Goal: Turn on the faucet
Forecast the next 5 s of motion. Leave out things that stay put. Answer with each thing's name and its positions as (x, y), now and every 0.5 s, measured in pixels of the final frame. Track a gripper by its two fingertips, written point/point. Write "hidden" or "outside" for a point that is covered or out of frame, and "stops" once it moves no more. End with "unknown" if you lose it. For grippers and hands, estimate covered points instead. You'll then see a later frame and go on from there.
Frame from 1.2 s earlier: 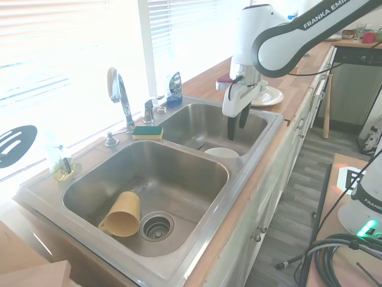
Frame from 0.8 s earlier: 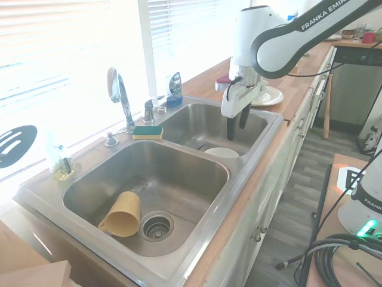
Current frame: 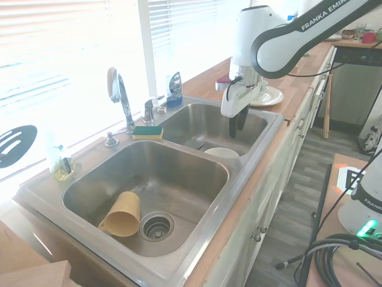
gripper: (241, 130)/(234, 138) (240, 131)/(237, 134) (231, 130)/(231, 130) (201, 122)/(201, 122) (181, 116)/(181, 116) (165, 113)/(165, 113) (155, 106)/(155, 106) (153, 100)/(153, 100) (153, 99)/(153, 99) (157, 102)/(157, 102) (178, 117)/(178, 117)

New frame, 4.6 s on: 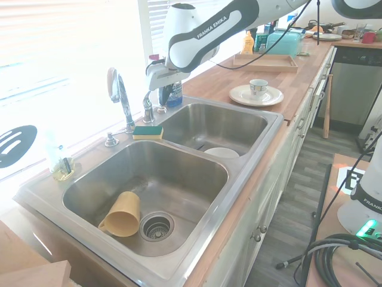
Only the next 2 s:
gripper: (161, 106)/(161, 106) (181, 119)/(181, 119) (207, 122)/(207, 122) (234, 126)/(234, 126) (244, 129)/(244, 129)

